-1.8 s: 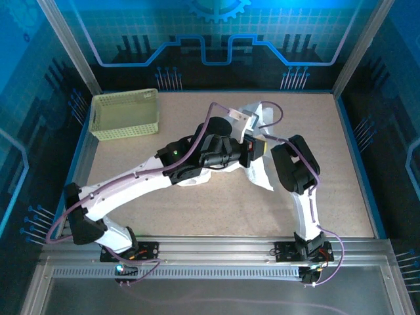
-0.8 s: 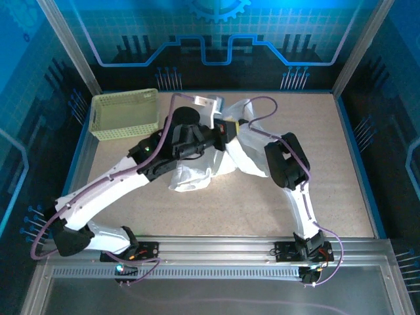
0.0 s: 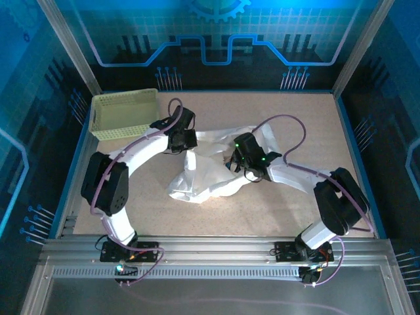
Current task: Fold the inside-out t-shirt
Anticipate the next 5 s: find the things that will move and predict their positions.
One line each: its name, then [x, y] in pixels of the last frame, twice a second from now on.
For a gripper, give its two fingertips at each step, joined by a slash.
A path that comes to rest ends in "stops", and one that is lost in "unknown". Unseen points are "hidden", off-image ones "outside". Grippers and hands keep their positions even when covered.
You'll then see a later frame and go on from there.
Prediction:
white t-shirt: [219, 164] [218, 167] [218, 169] [218, 168] [218, 169] [216, 168] [230, 159] [230, 163] [229, 165] [227, 167] [221, 169]
robot's left gripper: [189, 144]/[190, 144] [196, 148]/[197, 148] [197, 155]/[198, 155] [197, 152]/[198, 152] [195, 152]/[196, 152] [192, 153]/[193, 153] [183, 157]/[184, 156] [192, 150]/[210, 150] [211, 157]/[223, 159] [216, 150]/[216, 150] [214, 152]/[215, 152]
robot's right gripper: [239, 154]/[239, 154] [236, 160]/[236, 160] [231, 165]/[242, 169] [232, 166]/[241, 169] [235, 167]/[236, 167] [221, 153]/[221, 154] [244, 136]/[244, 136] [237, 142]/[237, 142] [231, 146]/[231, 146] [235, 152]/[236, 152] [252, 152]/[257, 153]

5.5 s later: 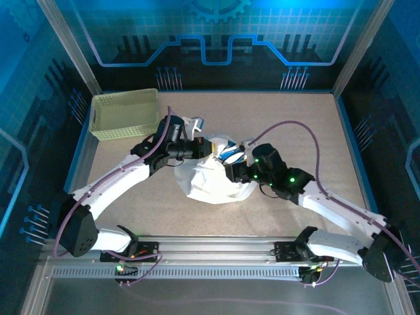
white t-shirt: [215, 171] [217, 171] [214, 172] [212, 174] [212, 175] [212, 176] [214, 174] [227, 172] [239, 167] [251, 160] [253, 160]
robot's left gripper: [213, 147]/[213, 147] [216, 152]/[216, 152] [219, 154]/[219, 154] [210, 154]/[210, 154] [200, 168]/[202, 168] [201, 167]/[203, 167] [192, 158]/[199, 157] [197, 152]/[214, 158] [214, 171]/[226, 175] [193, 171]/[193, 171] [221, 161]/[234, 165]
robot's right gripper: [228, 167]/[242, 162] [228, 161]/[246, 159] [225, 155]/[231, 154] [230, 152]/[235, 152] [212, 169]/[223, 166] [212, 159]/[214, 159] [221, 152]/[222, 152] [237, 141]/[237, 141] [238, 137]/[239, 137] [272, 118]/[272, 118] [257, 122]/[257, 122]

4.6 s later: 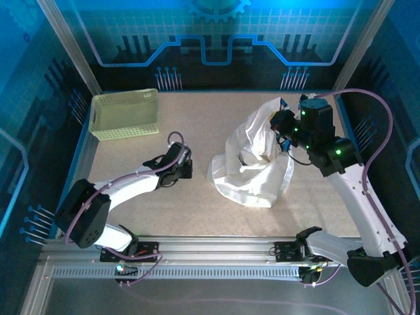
white t-shirt: [253, 159] [253, 161] [252, 163] [249, 171] [248, 173] [245, 173] [232, 166] [232, 178] stops
robot's left gripper: [186, 167]/[186, 167] [225, 156]/[239, 161] [231, 154]/[236, 155] [218, 145]/[219, 145] [217, 145]/[218, 145] [210, 143]/[210, 143] [192, 119]/[195, 120] [189, 138]/[202, 140] [205, 148]/[219, 152] [210, 145]/[211, 145] [210, 135]/[210, 135]
robot's right gripper: [274, 118]/[274, 118] [252, 123]/[253, 123] [246, 126]/[246, 126] [241, 139]/[253, 141] [230, 168]/[244, 166] [236, 151]/[237, 151] [233, 133]/[233, 133] [239, 146]/[239, 146] [235, 146]/[235, 146] [240, 147]/[240, 147] [240, 144]/[248, 142]

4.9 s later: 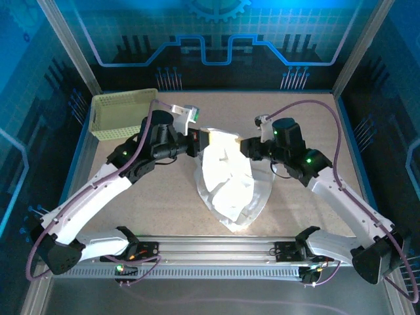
robot's left gripper: [210, 135]/[211, 135] [214, 138]/[215, 138] [215, 138]/[216, 138] [201, 131]/[201, 131] [191, 149]/[205, 145] [194, 160]/[206, 155] [190, 166]/[203, 162] [190, 180]/[202, 177] [201, 180]/[203, 179] [208, 172]/[208, 172] [214, 171]/[214, 171]
robot's right gripper: [241, 143]/[247, 142] [225, 164]/[237, 158] [216, 162]/[223, 159] [218, 156]/[218, 156] [221, 158]/[222, 157] [210, 181]/[211, 181] [216, 182]/[227, 174] [217, 180]/[224, 176] [220, 176]/[220, 176] [233, 173]/[238, 172] [225, 174]/[235, 171]

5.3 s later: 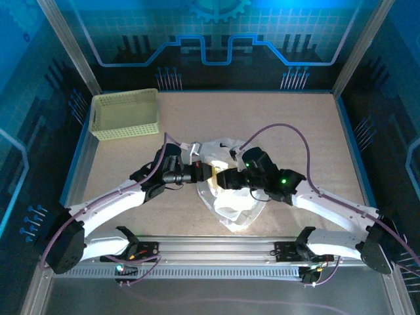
white t-shirt: [232, 180] [232, 180] [233, 180] [234, 181] [235, 181] [235, 181] [234, 180] [232, 176] [230, 172] [229, 169] [229, 168]
robot's left gripper: [215, 171]/[215, 171] [213, 170]/[213, 170] [197, 166]/[207, 165] [197, 167]/[207, 165] [198, 179]/[214, 179] [204, 178]/[216, 178] [207, 170]/[219, 170] [198, 160]/[209, 156] [194, 159]/[208, 156] [199, 192]/[212, 191] [208, 193]/[222, 194]
robot's right gripper: [218, 177]/[227, 174] [222, 175]/[222, 175] [228, 168]/[229, 168] [221, 200]/[221, 200] [223, 208]/[231, 200] [217, 200]/[228, 192] [215, 198]/[216, 198] [223, 203]/[224, 202] [226, 183]/[237, 178] [220, 178]/[229, 176] [217, 175]/[225, 174]

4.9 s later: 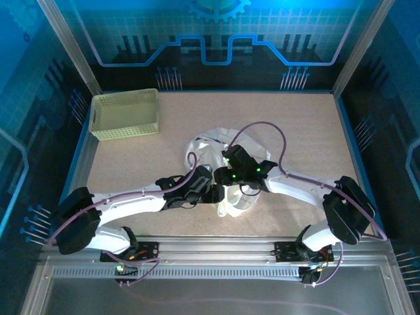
white t-shirt: [229, 168] [228, 169] [228, 169] [228, 169] [228, 169] [228, 169] [228, 169] [228, 169] [238, 168] [248, 167] [254, 166]
robot's left gripper: [207, 193]/[221, 193] [209, 192]/[211, 192] [204, 189]/[204, 189] [206, 187]/[206, 187] [206, 187]/[206, 187] [206, 187]/[206, 187] [204, 184]/[204, 184] [197, 163]/[197, 163] [229, 153]/[230, 153] [204, 154]/[216, 150] [204, 159]/[219, 157]
robot's right gripper: [218, 176]/[227, 175] [226, 173]/[226, 173] [231, 177]/[237, 177] [218, 181]/[226, 178] [217, 189]/[224, 187] [221, 189]/[228, 187] [226, 183]/[227, 183] [248, 164]/[248, 164] [273, 166]/[274, 166] [303, 173]/[305, 174] [286, 176]/[303, 183]

